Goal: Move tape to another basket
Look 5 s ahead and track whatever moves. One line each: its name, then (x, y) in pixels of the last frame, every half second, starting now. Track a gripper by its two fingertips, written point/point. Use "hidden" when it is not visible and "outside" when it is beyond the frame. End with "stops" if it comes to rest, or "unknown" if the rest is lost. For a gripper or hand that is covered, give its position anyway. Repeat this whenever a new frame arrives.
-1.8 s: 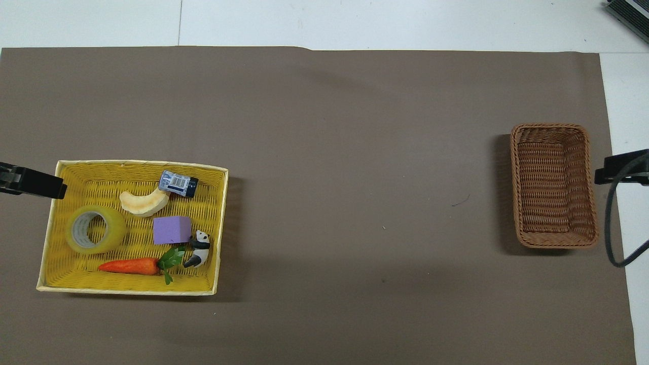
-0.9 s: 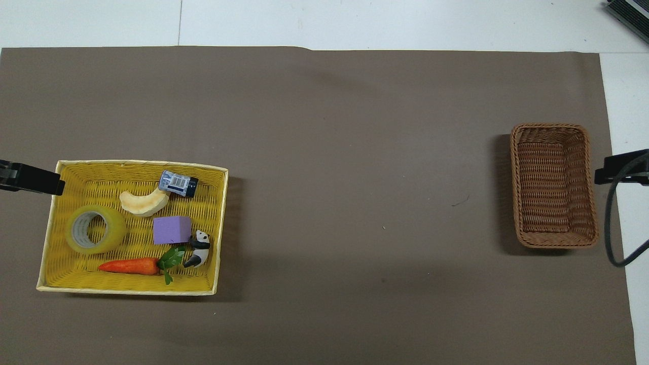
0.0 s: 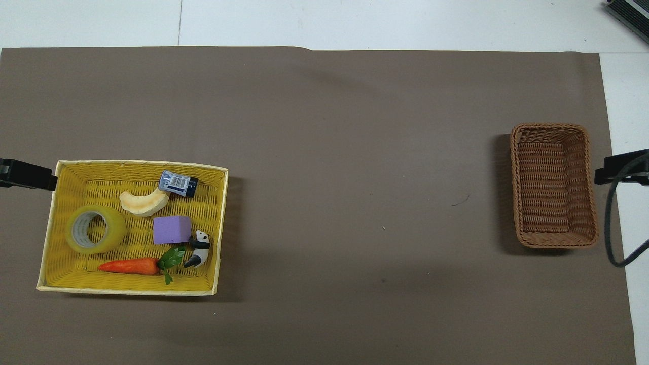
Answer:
yellow tape roll: (95, 229) (95, 229) (95, 229) (95, 229) (95, 229) (99, 235) (85, 224) (58, 210) (50, 197) (111, 192) (206, 196)
robot's left gripper: (57, 185)/(3, 180) (70, 196)/(24, 191) (88, 215)/(48, 210) (82, 231)/(50, 230) (88, 236)/(61, 236) (88, 238)/(77, 238) (77, 231)/(67, 231) (31, 205)/(19, 205) (46, 195)/(33, 196) (102, 193)/(87, 195) (184, 200)/(171, 202)
robot's right gripper: outside/(601, 177) outside/(601, 177) outside/(601, 177) outside/(601, 177) outside/(601, 177) outside/(601, 177) outside/(601, 177) outside/(601, 177) outside/(599, 177) (618, 186)/(561, 181) (492, 194)/(450, 194)

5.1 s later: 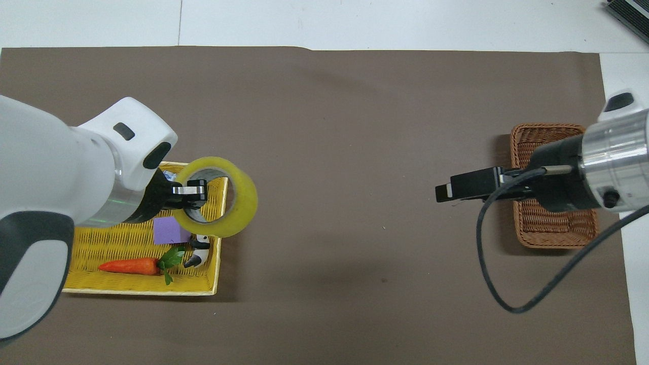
yellow tape roll: (215, 197) (284, 196) (319, 206) (344, 210) (356, 202) (368, 195) (436, 187) (511, 185) (537, 179) (543, 174) (549, 178)
robot's left gripper: (196, 200)/(183, 202) (260, 197)/(247, 198) (295, 208)/(282, 206) (328, 199)/(314, 198) (334, 199)/(320, 200) (346, 189)/(308, 194) (372, 181)/(319, 202) (340, 146)/(294, 179) (254, 144)/(211, 171) (156, 153)/(107, 165) (84, 169)/(28, 171)
robot's right gripper: (477, 194)/(435, 193) (393, 194)/(357, 182) (377, 193)/(349, 172) (376, 208)/(347, 189) (369, 213)/(354, 207) (379, 205)/(375, 202) (414, 199)/(414, 199) (516, 197)/(516, 197) (534, 182)/(534, 182) (545, 176)/(545, 176) (551, 181)/(551, 181)

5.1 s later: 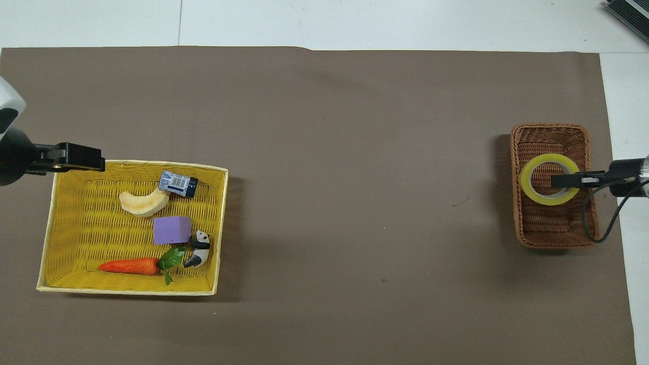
robot's left gripper: (73, 176)/(16, 177) (65, 187)/(7, 186) stops
robot's right gripper: (553, 183)/(553, 183) (553, 186)/(547, 187) (583, 156)/(561, 158) (604, 130)/(570, 129) (591, 142)/(547, 135) outside/(612, 171) outside/(615, 186) outside/(594, 187) outside/(599, 182) outside/(601, 183) outside/(606, 182)

